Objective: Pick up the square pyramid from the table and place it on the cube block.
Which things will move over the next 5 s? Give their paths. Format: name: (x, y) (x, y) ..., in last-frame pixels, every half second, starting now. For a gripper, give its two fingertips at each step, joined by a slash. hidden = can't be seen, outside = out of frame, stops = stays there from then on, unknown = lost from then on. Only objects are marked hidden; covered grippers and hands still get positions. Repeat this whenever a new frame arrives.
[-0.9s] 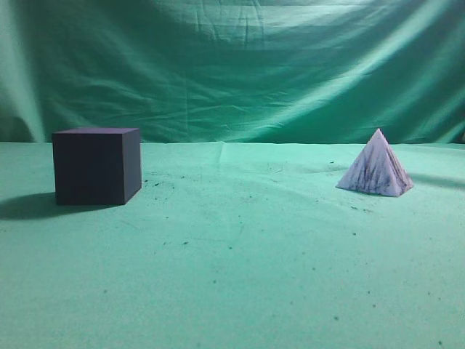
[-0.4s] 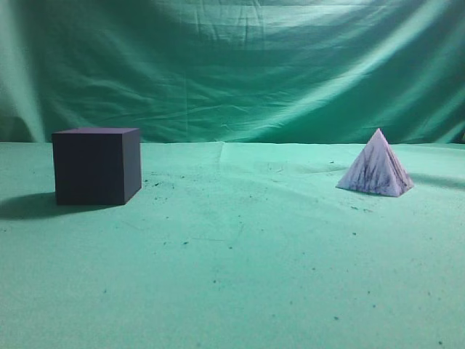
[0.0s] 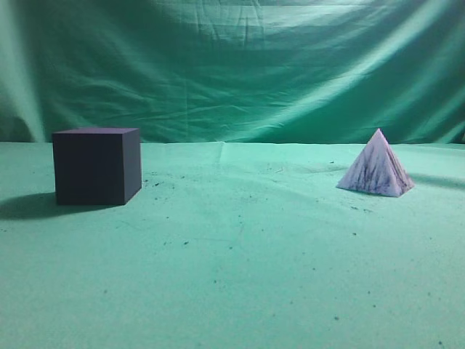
white marbled pyramid: (376, 168) (376, 168) (376, 168) (376, 168) (376, 168) (375, 168) (369, 169) (364, 169) (296, 152) (199, 127) (103, 102)
black robot gripper: outside outside outside outside outside (371, 131)/(444, 127) (361, 163)/(419, 156) (352, 192)/(397, 182) (280, 174)/(330, 165) (181, 149)/(234, 142) (81, 124)/(138, 118)

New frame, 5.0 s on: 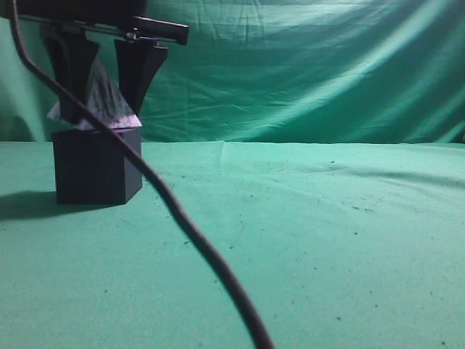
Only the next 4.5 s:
black robot gripper: (73, 122)/(131, 116) (65, 120)/(124, 116) (45, 117)/(141, 113) outside outside outside outside outside outside outside

